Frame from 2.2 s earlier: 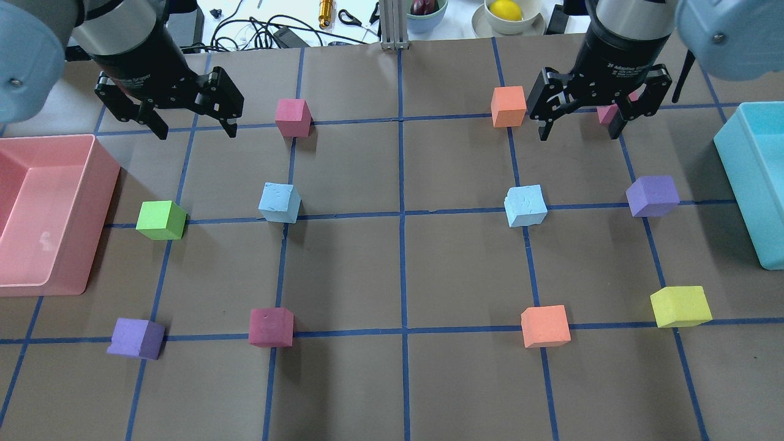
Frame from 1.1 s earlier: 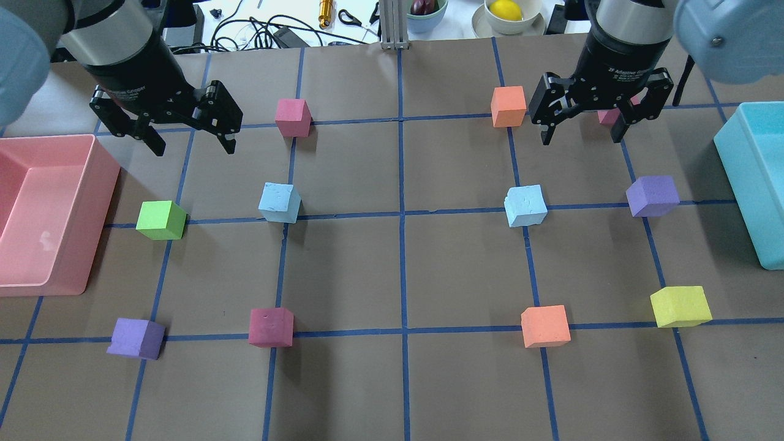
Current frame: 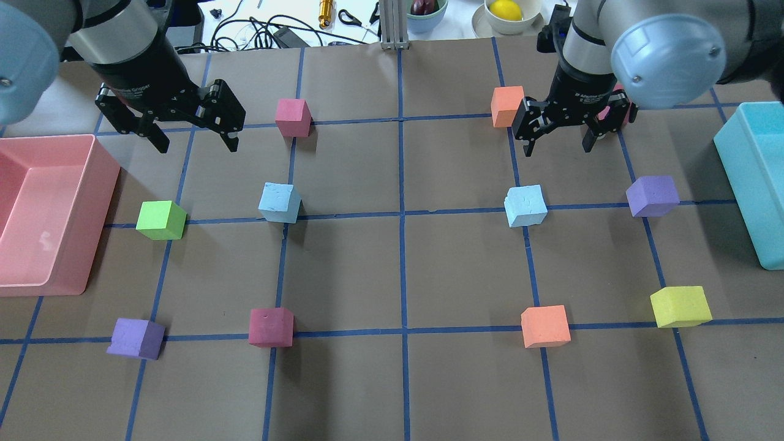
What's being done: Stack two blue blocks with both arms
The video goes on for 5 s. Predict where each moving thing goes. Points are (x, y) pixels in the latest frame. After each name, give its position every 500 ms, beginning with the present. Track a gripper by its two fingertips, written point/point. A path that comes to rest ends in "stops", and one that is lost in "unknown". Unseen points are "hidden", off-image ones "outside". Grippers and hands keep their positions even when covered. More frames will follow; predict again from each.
light blue block: (279, 202) (279, 202) (279, 202) (279, 202) (279, 202) (279, 202) (281, 202) (284, 197) (284, 177) (284, 158) (283, 137)
light blue block: (526, 206) (526, 206) (526, 206) (526, 205) (525, 195) (513, 150) (458, 119) (418, 116) (411, 119) (404, 122) (401, 124)
robot's left gripper: (171, 149)/(234, 147) (168, 149)/(230, 150) (197, 140)/(251, 141) (231, 160)/(277, 161) (248, 180)/(290, 180) (258, 200)/(299, 199) (265, 206)/(301, 205) (273, 201)/(295, 201) (271, 183)/(294, 183) (273, 162)/(296, 160) (270, 140)/(294, 139)
robot's right gripper: (528, 152)/(582, 149) (516, 172)/(563, 168) (510, 199)/(554, 195) (510, 206)/(545, 203) (515, 186)/(539, 184) (493, 138)/(518, 138) (446, 114)/(470, 115) (405, 115)/(428, 116) (393, 117)/(415, 118) (392, 121)/(413, 123) (385, 120)/(421, 122)

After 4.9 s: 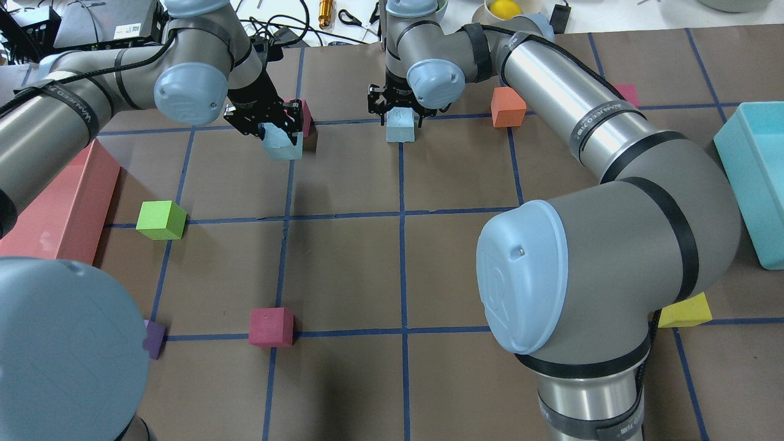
light blue block: (283, 141) (292, 124) (317, 111) (352, 105) (385, 100) (397, 105) stops
robot's left gripper: (271, 145)/(294, 143) (277, 127)/(300, 126) (303, 112)/(327, 109) (341, 102)/(365, 98) (371, 101)/(395, 97) (386, 109)/(409, 106) (381, 111)/(416, 106) (372, 100)/(415, 95) (302, 63)/(353, 61) (211, 90)/(271, 90) (188, 135)/(250, 134)
robot's right gripper: (387, 121)/(419, 123) (386, 111)/(427, 114) (421, 93)/(468, 96) (485, 108)/(538, 107) (530, 142)/(590, 137) (532, 138)/(596, 134) (522, 136)/(585, 134) (524, 135)/(587, 134) (528, 134)/(591, 133) (534, 133)/(598, 132) (536, 138)/(601, 137)

